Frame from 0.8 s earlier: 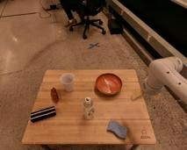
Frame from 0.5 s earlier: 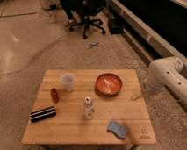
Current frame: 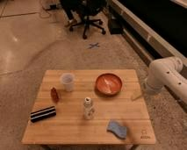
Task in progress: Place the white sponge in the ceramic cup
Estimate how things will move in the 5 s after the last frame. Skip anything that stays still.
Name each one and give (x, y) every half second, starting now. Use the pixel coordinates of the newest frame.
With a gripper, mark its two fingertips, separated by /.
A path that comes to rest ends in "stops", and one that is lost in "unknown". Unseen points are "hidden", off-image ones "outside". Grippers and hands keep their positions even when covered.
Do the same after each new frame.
robot's right gripper: (151, 98)/(130, 100) (151, 98)/(130, 100) (150, 98)/(130, 100) (148, 101)/(128, 104) (136, 114)/(119, 123) (126, 118)/(113, 131) (122, 119)/(110, 135) (119, 119)/(108, 135) (119, 119)/(108, 135) (119, 120)/(108, 135) (115, 124)/(110, 131)

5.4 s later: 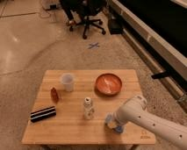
blue sponge: (115, 123) (114, 103) (106, 87) (102, 83) (98, 80) (92, 74) (84, 68) (76, 67) (68, 68) (65, 71) (64, 73)
robot's right gripper: (112, 120)/(111, 121) (112, 100)/(111, 101) (103, 85)/(102, 86) (97, 82)/(97, 83) (97, 81)/(96, 82) (90, 72)/(89, 73) (82, 67)/(81, 68) (74, 65)/(73, 66) (66, 68)/(65, 68) (62, 69)/(60, 72) (64, 67)/(57, 78)

